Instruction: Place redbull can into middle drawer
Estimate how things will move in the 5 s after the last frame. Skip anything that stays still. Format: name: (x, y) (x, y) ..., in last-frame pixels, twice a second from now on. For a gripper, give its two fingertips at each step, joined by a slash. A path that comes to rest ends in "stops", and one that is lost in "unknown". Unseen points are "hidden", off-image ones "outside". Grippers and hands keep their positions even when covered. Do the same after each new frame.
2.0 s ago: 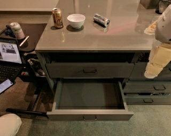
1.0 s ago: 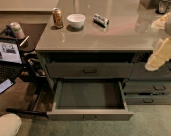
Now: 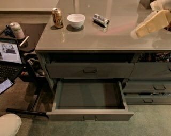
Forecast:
robot gripper with tan fingers: (133, 36)/(151, 5) (124, 30)/(144, 6) (111, 22)/(129, 10) (110, 15)/(125, 7) (108, 13)/(121, 7) (104, 14)/(116, 8) (97, 16)/(108, 10) (96, 16)/(107, 11) (95, 17)/(105, 12) (94, 18)/(104, 13) (93, 20)/(103, 15)

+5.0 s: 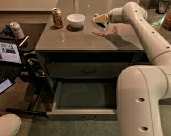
silver and blue Red Bull can: (101, 20) (101, 20) (101, 20) (100, 20) (98, 20) (97, 20) (97, 21) (103, 20) (110, 21) (114, 24) (119, 27)
robot gripper with tan fingers: (93, 20)/(103, 15) (93, 22)/(102, 17) (93, 24)/(102, 18) (94, 24)/(101, 18) (96, 22)/(100, 19) (95, 22)/(99, 19) (95, 23)/(99, 19) (101, 22)/(105, 19) (110, 23)/(114, 19) (115, 25)/(119, 22) (121, 28)/(124, 25)

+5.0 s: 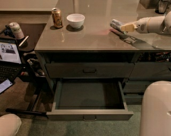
silver and blue Red Bull can: (119, 27) (121, 29) (122, 31) (123, 45) (123, 61) (122, 71) (118, 78) (114, 83) (111, 88) (110, 88) (104, 93)
robot gripper with tan fingers: (121, 28)/(124, 25) (123, 32)/(126, 28) (126, 36)/(129, 31) (127, 51)/(129, 45) (127, 68)/(130, 61) (127, 77)/(128, 70) (123, 83)/(125, 76) (118, 88)/(120, 81) (114, 92)/(117, 86) (113, 93)/(115, 87) (107, 96)/(109, 91)

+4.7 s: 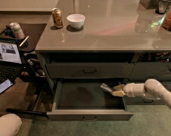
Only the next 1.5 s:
silver and blue Red Bull can: (108, 90) (102, 94) (99, 96) (98, 96)
robot gripper with tan fingers: (111, 93)/(113, 88) (105, 98)/(107, 93) (102, 99)/(104, 94) (100, 99)/(102, 94)

